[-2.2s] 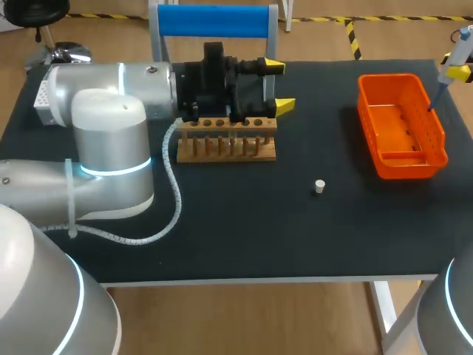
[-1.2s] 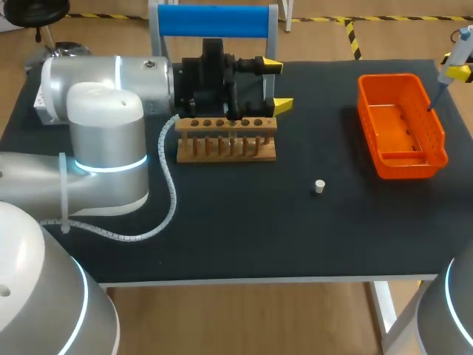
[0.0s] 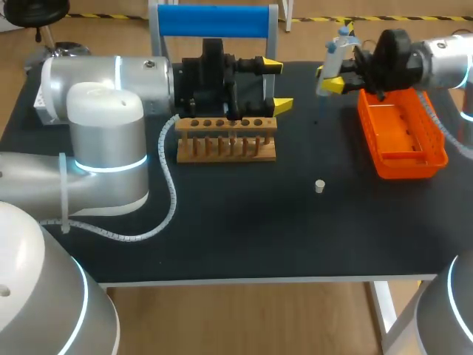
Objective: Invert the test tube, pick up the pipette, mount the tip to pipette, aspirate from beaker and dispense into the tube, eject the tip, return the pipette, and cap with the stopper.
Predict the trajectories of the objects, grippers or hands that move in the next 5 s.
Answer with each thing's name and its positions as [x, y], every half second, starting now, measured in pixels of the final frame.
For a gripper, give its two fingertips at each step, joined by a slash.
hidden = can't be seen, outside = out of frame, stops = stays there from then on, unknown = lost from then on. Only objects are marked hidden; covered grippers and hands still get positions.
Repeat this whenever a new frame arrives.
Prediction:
grey and blue pipette: [332, 70] [309, 80] [294, 86] [282, 90] [279, 91] [276, 92] stops
robot's left gripper: [283, 69]/[292, 99] [283, 69]/[292, 99] [283, 69]/[292, 99] [283, 69]/[292, 99] [283, 69]/[292, 99] [285, 76]/[288, 86] stops
robot's right gripper: [318, 83]/[314, 75] [296, 94]/[293, 85] [281, 105]/[278, 95] [268, 104]/[264, 95] [262, 104]/[259, 95] [260, 105]/[257, 95] [265, 109]/[258, 88] [305, 112]/[296, 80] [326, 70]/[327, 40] [293, 29]/[298, 4] [265, 24]/[271, 1]

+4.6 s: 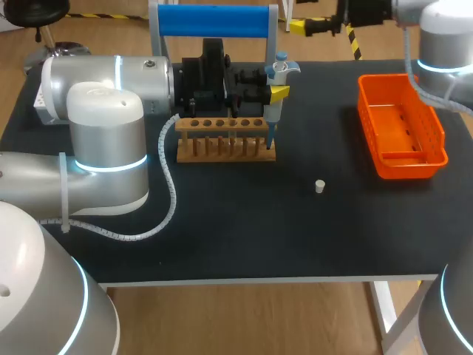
grey and blue pipette: [276, 95] [276, 95] [276, 95] [276, 95] [265, 92] [247, 86] [218, 75] [183, 61] [186, 51] [179, 41] [171, 31]
robot's left gripper: [287, 79]/[289, 88] [287, 79]/[289, 88] [287, 79]/[289, 88] [287, 79]/[289, 88] [287, 79]/[289, 88] [271, 76]/[275, 84] [215, 58]/[220, 66] [189, 46]/[196, 52] [192, 37]/[200, 42] [184, 23]/[192, 28] [176, 15]/[184, 20]
robot's right gripper: [287, 26]/[292, 0] [262, 27]/[269, 4] [260, 39]/[266, 16] [258, 42]/[265, 19] stops

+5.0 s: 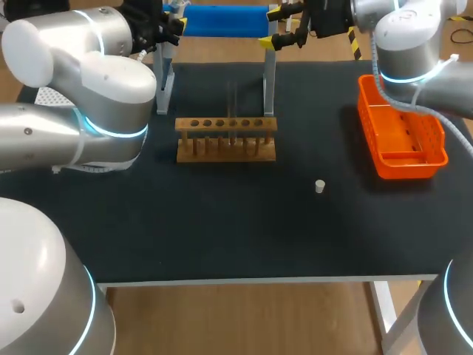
grey and blue pipette: [171, 31] [169, 27] [168, 22] [170, 20] [172, 18] hidden hidden hidden hidden [178, 34] [178, 35]
robot's left gripper: [176, 15]/[184, 20] [171, 14]/[180, 17] [169, 12]/[178, 16] [168, 12]/[177, 15] [169, 14]/[178, 16] [169, 17]/[178, 19] [169, 18]/[178, 21] [168, 14]/[177, 17] [169, 15]/[179, 18] [169, 20]/[180, 23] [161, 16]/[193, 25]

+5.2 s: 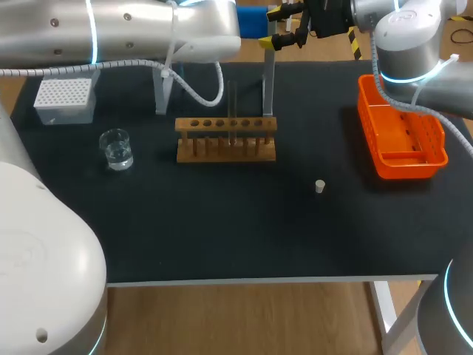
robot's left gripper: [162, 15]/[194, 24] [169, 15]/[202, 26] [188, 28]/[215, 48] [204, 47]/[221, 75] [213, 63]/[223, 91] [225, 75]/[231, 102] [239, 88]/[242, 113] [241, 92]/[245, 117] stops
robot's right gripper: [257, 43]/[264, 19] [257, 43]/[264, 19] [257, 43]/[264, 19] [257, 43]/[264, 19] [257, 43]/[264, 19] [257, 43]/[264, 19] [257, 43]/[264, 19] [257, 43]/[264, 19] [257, 43]/[264, 19] [257, 43]/[264, 19] [269, 56]/[275, 30]

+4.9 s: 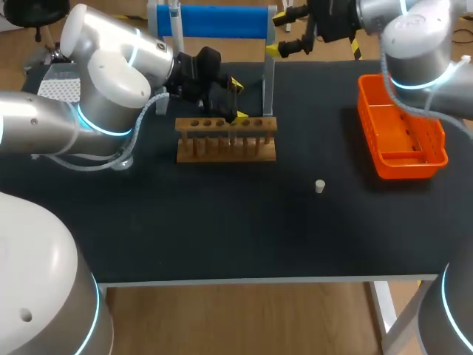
robot's right gripper: [263, 50]/[270, 24] [302, 102]/[310, 74] [329, 165]/[342, 136] [327, 177]/[344, 147] [328, 183]/[342, 154] [323, 198]/[339, 171] [322, 202]/[337, 178] [318, 200]/[332, 180] [314, 197]/[327, 180] [312, 193]/[323, 179] [310, 191]/[319, 179]

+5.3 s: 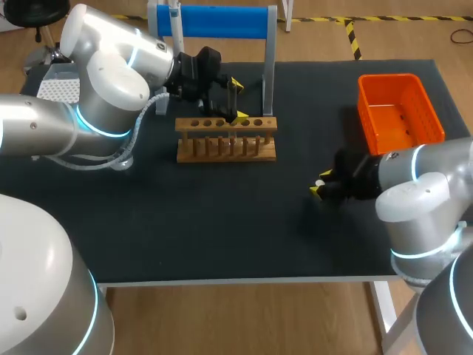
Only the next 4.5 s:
small white stopper: [319, 186] [319, 186] [312, 143] [310, 122] [311, 116] [294, 95] [265, 74] [247, 68] [236, 68] [234, 74]
robot's right gripper: [311, 191]/[318, 180] [313, 188]/[316, 184] [303, 155]/[306, 150] [306, 122]/[308, 117] [308, 121]/[310, 116] [290, 101]/[291, 95] [256, 78]/[257, 72] [238, 72]/[238, 67] [230, 74]/[230, 69] [228, 78]/[228, 73]

